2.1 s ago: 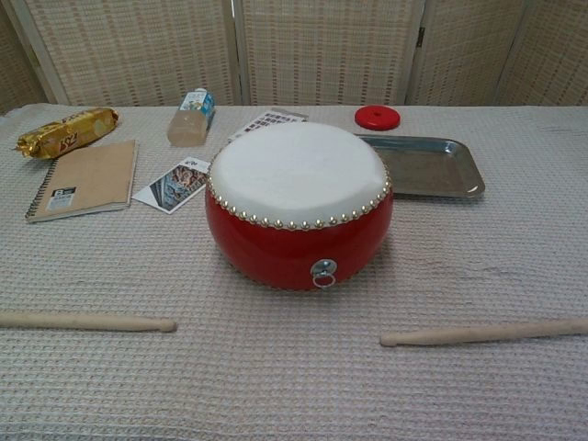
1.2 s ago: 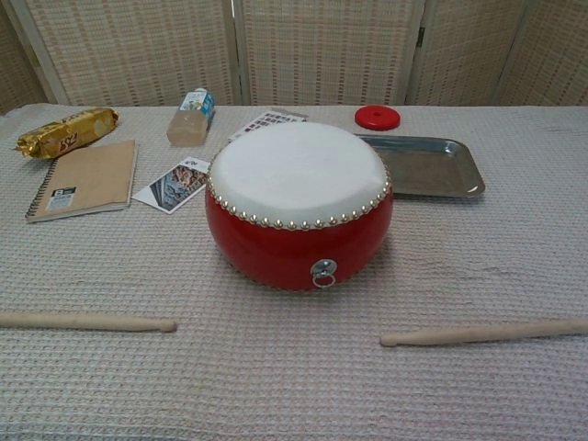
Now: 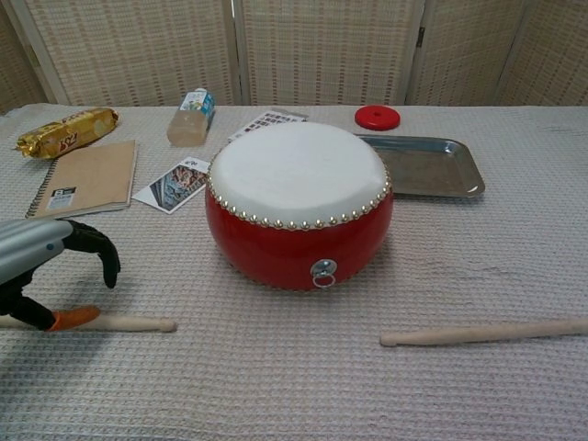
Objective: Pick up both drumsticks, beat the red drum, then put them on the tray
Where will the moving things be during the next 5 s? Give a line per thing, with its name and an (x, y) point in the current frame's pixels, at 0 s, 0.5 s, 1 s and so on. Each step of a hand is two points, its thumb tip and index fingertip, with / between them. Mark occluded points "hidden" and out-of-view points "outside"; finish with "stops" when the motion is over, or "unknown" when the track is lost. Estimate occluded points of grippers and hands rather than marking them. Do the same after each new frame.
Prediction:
wooden drumstick: (72, 322) (72, 322) (74, 313) (82, 263) (67, 202) (41, 219) (33, 233) (37, 250) (31, 254) (27, 241) (40, 233)
left robot hand: (97, 311)/(110, 286) (107, 335)/(121, 308) (113, 323)/(118, 305) (104, 257)/(106, 239) (57, 175)/(61, 164) (41, 173)/(62, 159) (55, 186)/(59, 175) (76, 213)/(48, 208) (100, 251)/(58, 246) (119, 273)/(62, 268) (124, 285)/(62, 280)

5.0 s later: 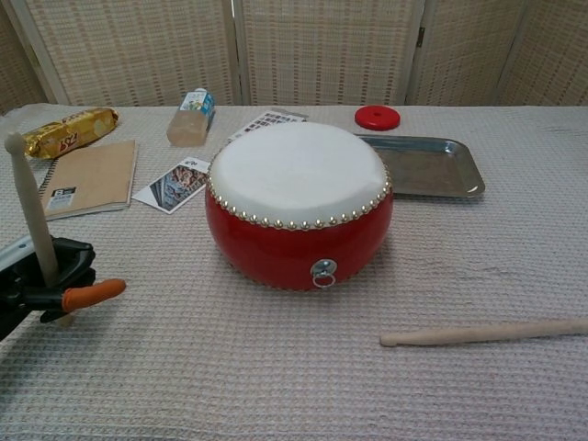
wooden drumstick: (40, 233) (66, 243) (46, 244) (6, 200) (0, 199) (0, 203) (0, 199) (0, 200) (0, 208) stops
wooden drumstick: (490, 333) (490, 333) (490, 333) (490, 333) (489, 332) (488, 324) (492, 274) (525, 187) (567, 169) (577, 186) (577, 191)
left robot hand: (124, 285)/(62, 280) (121, 294)/(61, 291) (78, 257)/(41, 272) (13, 212)/(0, 220) (1, 214)/(0, 217) (1, 221)/(0, 223) outside outside (2, 228)/(0, 228) (1, 230)/(0, 230) (1, 234)/(0, 233)
right robot hand: outside outside outside (566, 291)/(549, 248) (472, 336)/(443, 301) (448, 336)/(432, 317) (466, 276)/(448, 260) (537, 162)/(501, 150) (580, 139)/(557, 125) (571, 162)/(555, 149) (538, 192)/(549, 185)

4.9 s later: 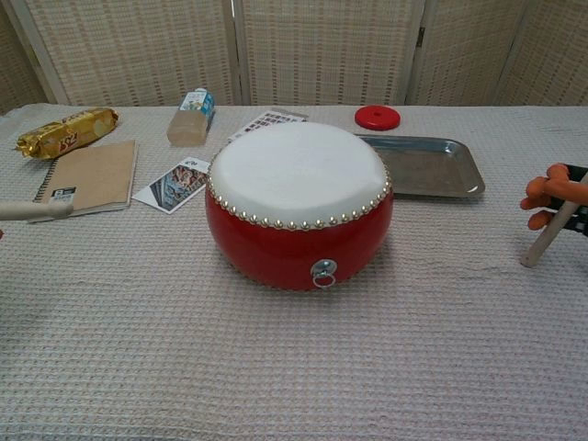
wooden drumstick: (0, 211) (0, 212) (0, 214) (2, 212) (12, 186) (62, 123) (112, 90) (171, 149) (170, 123) (185, 123) (198, 139)
wooden drumstick: (578, 193) (571, 182) (546, 176) (516, 186) (516, 154) (478, 81) (424, 108) (400, 61) (400, 97) (404, 110) (397, 85)
left robot hand: (2, 233)/(0, 232) (0, 235)/(0, 234) outside outside (31, 188)/(2, 182) (71, 146)/(32, 138) (84, 121)/(62, 105) (153, 154)/(131, 152) (151, 131)/(129, 128) (161, 131)/(141, 127) (172, 145)/(153, 141)
right robot hand: (547, 186)/(553, 179) (504, 212)/(533, 209) (490, 208)/(529, 213) (482, 205)/(520, 209) (488, 175)/(519, 171) (466, 104)/(492, 94) (423, 125)/(443, 112) (404, 78)/(424, 66) (403, 113)/(422, 102) (406, 125)/(425, 114) (401, 102)/(421, 90)

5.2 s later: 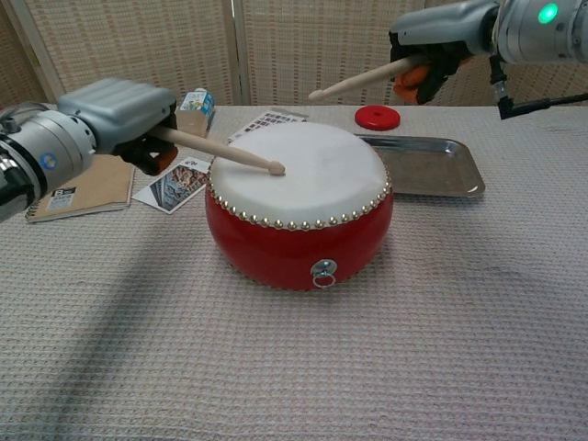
wooden drumstick: (200, 144) (191, 87) (204, 142) (206, 133) (211, 144) (215, 150) (210, 129) (195, 88) (155, 65) (129, 72) (108, 71)
wooden drumstick: (390, 70) (401, 126) (395, 88) (388, 79) (393, 77) (397, 79) (401, 114) (407, 118) (440, 95) (458, 102) (442, 138)
left robot hand: (175, 150)/(156, 147) (165, 94)/(143, 91) (177, 142)/(158, 141) (179, 136)/(159, 132) (184, 150)/(165, 145) (188, 158)/(169, 153) (183, 131)/(164, 128) (168, 95)/(147, 91) (136, 79)/(110, 76) (115, 89)/(86, 87) (97, 89)/(67, 86)
right robot hand: (395, 87)/(416, 75) (405, 144)/(421, 133) (403, 107)/(423, 93) (396, 95)/(415, 83) (401, 93)/(420, 81) (405, 95)/(424, 84) (405, 129)/(423, 118) (411, 133)/(428, 122) (444, 116)/(462, 105) (460, 129)/(474, 114) (442, 160)/(442, 139)

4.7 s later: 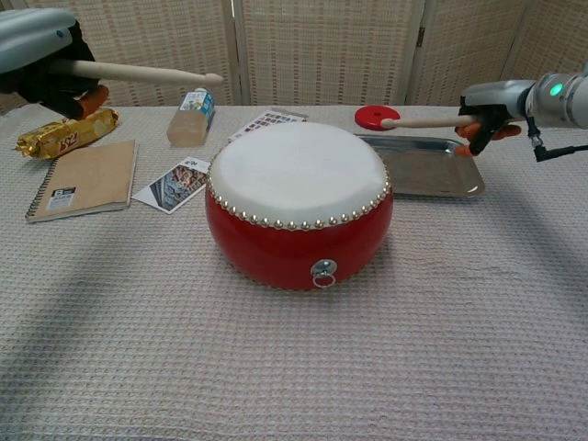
wooden drumstick: (118, 72) (101, 70) (101, 66) (167, 83) (215, 90) (240, 88) (254, 88) (258, 91) (263, 91) (266, 88) (271, 86)
wooden drumstick: (454, 121) (434, 149) (418, 181) stops
left robot hand: (106, 89)/(76, 86) (91, 88)/(61, 85) (92, 85)/(61, 82) (145, 97)/(121, 93) (183, 99)/(161, 95) (204, 96)/(184, 92) (218, 96)/(198, 91) (222, 95)/(202, 91) (226, 95)/(205, 91) (235, 98)/(213, 92) (238, 101)/(218, 98)
right robot hand: (456, 151)/(465, 132) (434, 166)/(427, 143) (417, 166)/(405, 135) (407, 109)/(378, 65) (388, 88)/(354, 37) (313, 115)/(294, 72) (261, 128)/(255, 83) (243, 129)/(246, 81) (241, 128)/(249, 79) (242, 120)/(252, 75) (247, 116)/(258, 74)

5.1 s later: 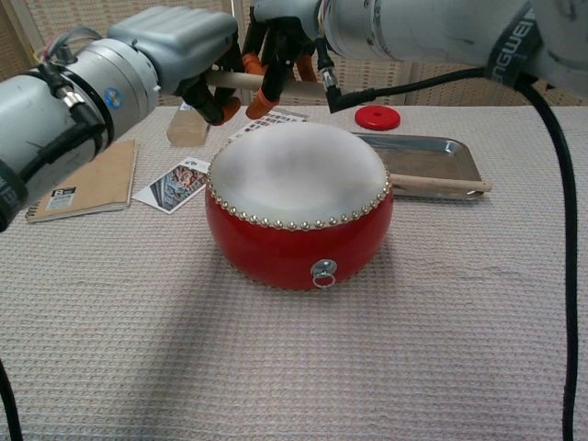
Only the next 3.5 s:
wooden drumstick: (272, 85) (270, 85) (294, 74) (399, 59) (483, 88) (461, 144) (435, 159) (423, 173)
left robot hand: (238, 101)/(219, 99) (239, 108)/(222, 103) (220, 114)/(205, 107) (185, 107)/(168, 100) (118, 107)/(129, 66) (55, 113)/(61, 8) (23, 122)/(27, 17) outside
right robot hand: (249, 116)/(259, 74) (255, 114)/(265, 74) (278, 103)/(288, 64) (385, 89)/(397, 50) (460, 111)/(472, 81) (448, 162)/(456, 139) (433, 167)/(427, 133) (441, 141)/(426, 96)

